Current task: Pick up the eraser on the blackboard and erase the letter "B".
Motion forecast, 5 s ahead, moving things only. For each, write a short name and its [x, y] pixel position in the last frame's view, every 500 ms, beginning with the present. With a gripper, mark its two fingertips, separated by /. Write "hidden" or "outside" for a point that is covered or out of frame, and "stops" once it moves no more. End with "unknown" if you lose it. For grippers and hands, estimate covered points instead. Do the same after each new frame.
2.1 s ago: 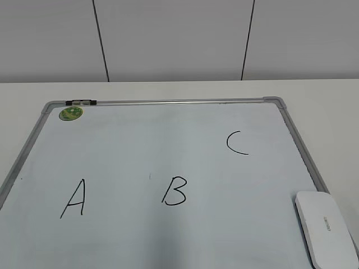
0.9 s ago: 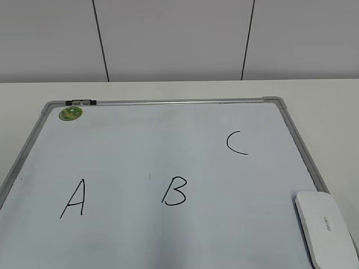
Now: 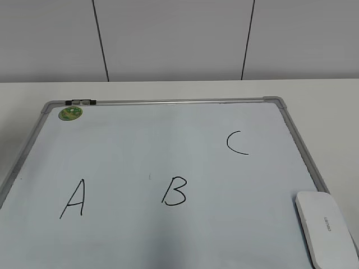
robot's left gripper: outside [0, 135]/[16, 135] [10, 156]/[25, 156] [17, 169]/[30, 169] [23, 170]/[28, 170] [23, 170]/[24, 170] [23, 170]/[24, 170] [25, 170]/[26, 170] stops
robot's right gripper: outside outside outside outside outside outside outside outside [329, 215]/outside [320, 223]/outside [308, 232]/[352, 231]

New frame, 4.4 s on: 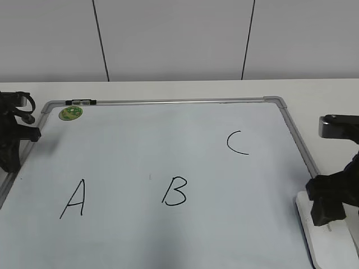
white eraser: [327, 231] [327, 231] [327, 231] [327, 231] [310, 191] [266, 185] [223, 179] [203, 183] [176, 201] [168, 209] [185, 194]
robot's right gripper: [319, 225]/outside [310, 231]/[354, 229] [303, 241]/[344, 240] [306, 241]/[340, 240] [289, 194]/[321, 191] [251, 167]/[278, 162] [198, 181]/[221, 172] [188, 189]/[211, 177] [158, 212]/[183, 196] [153, 216]/[179, 200] [171, 199]/[195, 186]

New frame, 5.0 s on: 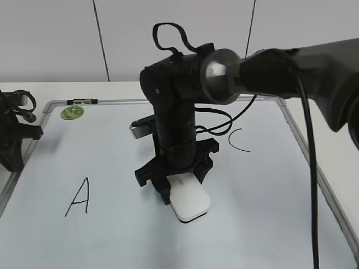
white eraser: [185, 194] [230, 180] [276, 166] [314, 156] [318, 158] [315, 157] [310, 164] [306, 164] stops
robot's left gripper: [29, 169]/[30, 169] [29, 169]/[30, 169] [29, 169]/[30, 169] [29, 169]/[30, 169] [29, 169]/[31, 169] [30, 169]/[31, 169] [30, 169]/[31, 169] [30, 169]/[31, 169] [29, 169]/[31, 168] [3, 137]/[37, 137] outside/[21, 111]
robot's right gripper: [171, 199]/[195, 186] [194, 181]/[218, 171] [235, 129]/[261, 122] [294, 159]/[323, 159] [299, 163]/[327, 162] [297, 158]/[324, 157] [292, 169]/[319, 168] [288, 168]/[316, 168] [289, 158]/[319, 157] [295, 158]/[326, 156] [297, 154]/[330, 154]

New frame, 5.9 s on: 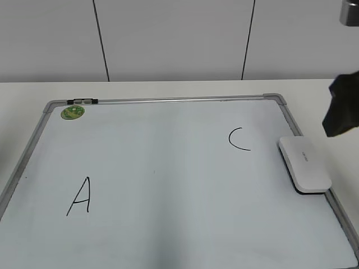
robot's right gripper: [335, 131]/outside outside outside outside outside outside outside outside outside stops

